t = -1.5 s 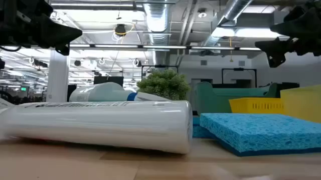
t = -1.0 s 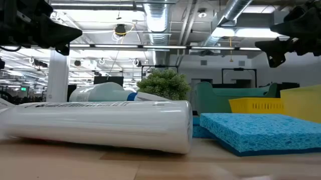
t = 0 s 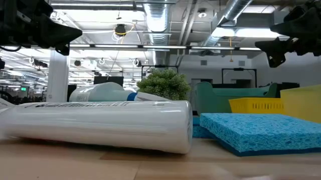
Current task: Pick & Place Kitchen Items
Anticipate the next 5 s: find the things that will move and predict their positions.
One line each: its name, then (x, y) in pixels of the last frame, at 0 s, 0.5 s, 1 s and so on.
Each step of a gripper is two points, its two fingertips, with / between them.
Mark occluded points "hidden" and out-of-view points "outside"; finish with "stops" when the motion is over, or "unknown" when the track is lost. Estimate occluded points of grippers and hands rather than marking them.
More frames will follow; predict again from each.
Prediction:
robot's left gripper: (82, 33)/(82, 33) (82, 33)/(82, 33) (82, 24)/(82, 24) outside outside outside (110, 23)/(111, 23) (71, 52)/(65, 48) (54, 73)/(49, 71) (51, 87)/(41, 89) (47, 100)/(35, 105)
robot's right gripper: (270, 32)/(256, 45) (269, 32)/(255, 46) (269, 10)/(255, 26) (272, 3)/(257, 20) outside outside outside outside outside stops

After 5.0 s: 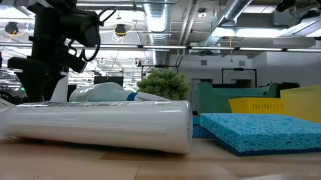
robot's left gripper: (47, 100)/(35, 105) (41, 109)/(28, 113) (42, 118)/(34, 120) (32, 120)/(29, 121) (25, 112)/(25, 112) (31, 90)/(30, 90) (22, 80)/(22, 80) (29, 20)/(29, 20) outside outside outside

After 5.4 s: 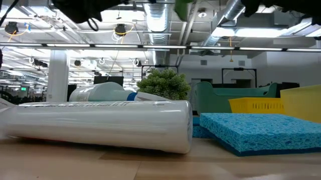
green cloth: (182, 3) (178, 3) (173, 3) (172, 4) (174, 5) (177, 14) (191, 27) (209, 46) (224, 65) (237, 77) (248, 79)
robot's right gripper: outside outside outside outside outside outside (191, 22)/(191, 22) (210, 46)/(210, 46) (224, 66)/(224, 66) (236, 78)/(236, 78) (247, 77)/(248, 77)

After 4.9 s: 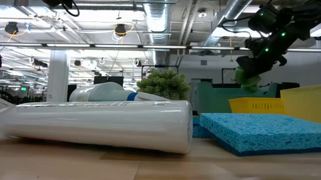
green cloth: (247, 78) (251, 80) (251, 80) (251, 80) (249, 80) (246, 80) (243, 79) (240, 78) hidden hidden hidden
robot's left gripper: outside outside outside outside outside outside outside outside outside outside (152, 6)/(153, 5)
robot's right gripper: (246, 78)/(247, 78) (251, 80)/(251, 80) (250, 80)/(251, 80) (250, 80)/(251, 80) (247, 80)/(252, 79) (243, 79)/(253, 78) (242, 79)/(253, 78) (235, 73)/(247, 73) (238, 76)/(251, 75) (238, 76)/(251, 75) (232, 62)/(242, 66)

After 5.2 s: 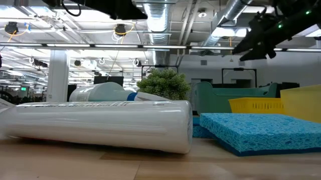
robot's left gripper: (145, 19)/(146, 19) (130, 30)/(133, 32) (107, 66)/(110, 67) (89, 90)/(92, 90) (81, 98)/(84, 99) (80, 106)/(83, 107) (84, 110)/(89, 113) (85, 111)/(89, 112) (87, 111)/(87, 112) (87, 108)/(87, 108) (83, 104)/(85, 105)

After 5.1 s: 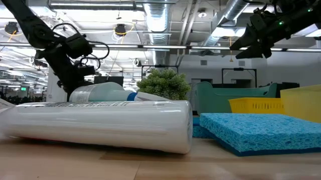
robot's left gripper: (86, 103)/(88, 104) (86, 105)/(89, 108) (85, 107)/(88, 110) (81, 107)/(85, 110) (83, 108)/(83, 108) (84, 102)/(85, 102) (82, 105)/(88, 108) (80, 110)/(84, 112) (82, 112)/(82, 112) (83, 101)/(83, 101) (90, 84)/(91, 84)

